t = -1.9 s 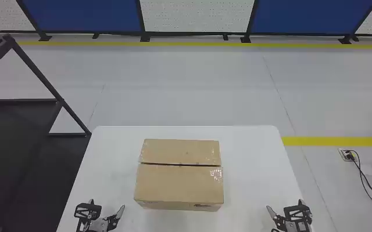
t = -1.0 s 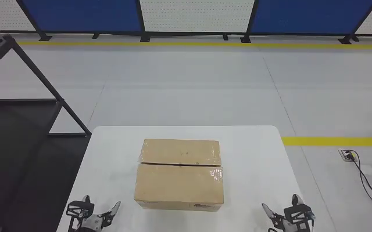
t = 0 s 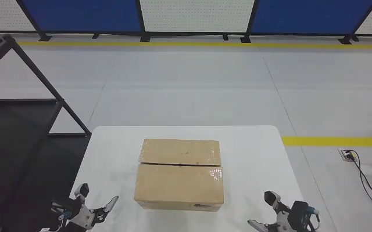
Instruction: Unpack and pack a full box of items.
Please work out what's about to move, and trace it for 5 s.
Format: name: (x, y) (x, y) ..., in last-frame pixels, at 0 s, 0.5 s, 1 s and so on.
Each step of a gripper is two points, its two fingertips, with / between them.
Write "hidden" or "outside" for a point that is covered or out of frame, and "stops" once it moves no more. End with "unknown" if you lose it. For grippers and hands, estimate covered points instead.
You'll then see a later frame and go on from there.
brown cardboard box: (179, 175) (179, 175) (179, 175) (179, 175) (178, 175) (175, 175) (174, 179) (174, 185) stops
robot's left gripper: (82, 184)/(119, 199) (81, 183)/(111, 198) (82, 187)/(110, 204) (89, 186)/(113, 204) (84, 186)/(111, 202) (84, 186)/(111, 202) (82, 180)/(108, 195) (85, 180)/(111, 196) (85, 180)/(111, 196) (91, 180)/(114, 201) (111, 184)/(137, 214)
robot's right gripper: (248, 225)/(267, 192) (230, 212)/(241, 182) (225, 211)/(236, 184) (222, 192)/(228, 180) (220, 184)/(220, 176) (228, 196)/(214, 181) (218, 229)/(207, 201) outside/(209, 223) outside/(214, 222) outside/(223, 220) outside/(235, 202)

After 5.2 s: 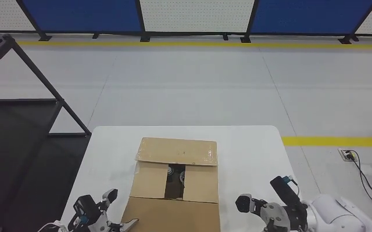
brown cardboard box: (174, 185) (174, 185) (175, 184) (174, 184) (173, 185) (173, 185) (173, 185) (173, 184) (173, 180) (173, 176) (173, 177)
robot's left gripper: (114, 189)/(139, 223) (111, 189)/(139, 218) (112, 187)/(141, 214) (109, 191)/(139, 219) (82, 191)/(111, 221) (55, 186)/(82, 210) stops
robot's right gripper: outside/(236, 201) (250, 215)/(238, 183) (239, 188)/(230, 178) (236, 178)/(225, 181) (233, 155)/(220, 180) (219, 144)/(214, 172) (224, 132)/(211, 162) (218, 114)/(207, 144) (220, 109)/(206, 139) (220, 92)/(208, 121) (215, 99)/(209, 128)

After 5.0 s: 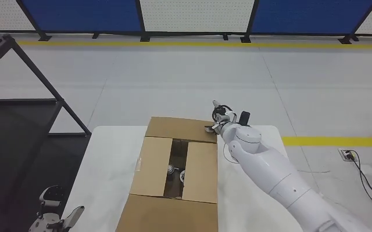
robot's left gripper: (55, 186)/(82, 210) (55, 186)/(82, 210) (55, 186)/(82, 210) (55, 186)/(82, 210) (55, 186)/(82, 209) (44, 186)/(75, 198) (43, 187)/(73, 198) (43, 187)/(73, 198) (47, 187)/(77, 197) (42, 187)/(73, 193) (48, 187)/(77, 194)
robot's right gripper: (215, 99)/(209, 128) (206, 108)/(207, 138) (207, 99)/(204, 128) (209, 97)/(199, 127) (204, 114)/(197, 144) (166, 148)/(180, 167) (154, 155)/(174, 169) (144, 154)/(162, 169) (128, 145)/(141, 163) (103, 144)/(121, 161) (104, 143)/(121, 161)

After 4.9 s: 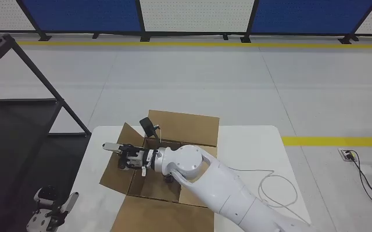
robot's left gripper: (48, 188)/(77, 195) (62, 177)/(98, 186) (72, 173)/(107, 178) (71, 176)/(106, 175) (75, 180)/(110, 177) (86, 182)/(120, 183) (93, 184)/(127, 188) (66, 184)/(106, 187) (52, 177)/(98, 191) (103, 154)/(126, 186) (110, 155)/(132, 186)
robot's right gripper: (104, 143)/(121, 161) (106, 143)/(120, 161) (110, 143)/(123, 160) (136, 137)/(143, 148) (171, 144)/(174, 151) (172, 145)/(174, 152) (172, 146)/(173, 153) (174, 146)/(174, 152) (183, 148)/(180, 154) (223, 160)/(211, 162) (232, 159)/(222, 163)

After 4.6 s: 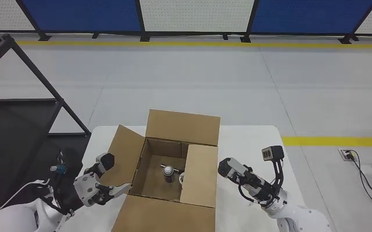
robot's left gripper: (110, 155)/(132, 188) (113, 154)/(134, 180) (160, 156)/(178, 181) (150, 156)/(166, 166) (154, 159)/(168, 167) (164, 162)/(177, 168) (181, 166)/(194, 169) (190, 163)/(202, 165) (197, 159)/(208, 165) (210, 155)/(225, 163) (223, 154)/(240, 162)
robot's right gripper: (231, 159)/(220, 163) (231, 159)/(221, 164) (235, 167)/(225, 169) (248, 168)/(235, 169) (245, 168)/(233, 169) (247, 170)/(235, 170) (256, 171)/(241, 171) (252, 176)/(239, 176) (239, 208)/(226, 197) (228, 227)/(217, 207) (216, 223)/(213, 198)

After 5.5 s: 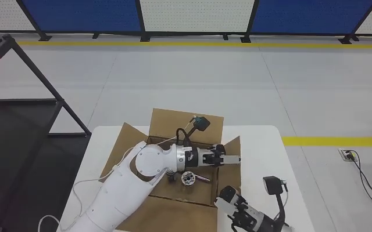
robot's left gripper: (223, 152)/(240, 160) (187, 135)/(197, 148) (137, 143)/(143, 151) (120, 150)/(122, 155) (119, 156)/(120, 158) (123, 159)/(124, 161) (126, 161)/(127, 161) (127, 161)/(128, 161) (119, 155)/(117, 157) (107, 152)/(87, 160) (101, 146)/(78, 151)
robot's right gripper: (217, 202)/(223, 191) (228, 175)/(235, 180) (226, 165)/(234, 174) (231, 164)/(238, 174) (236, 152)/(242, 169) (243, 148)/(247, 169) (238, 150)/(245, 172) (237, 149)/(244, 171) (242, 146)/(240, 165) (239, 150)/(230, 163) (201, 160)/(212, 159)

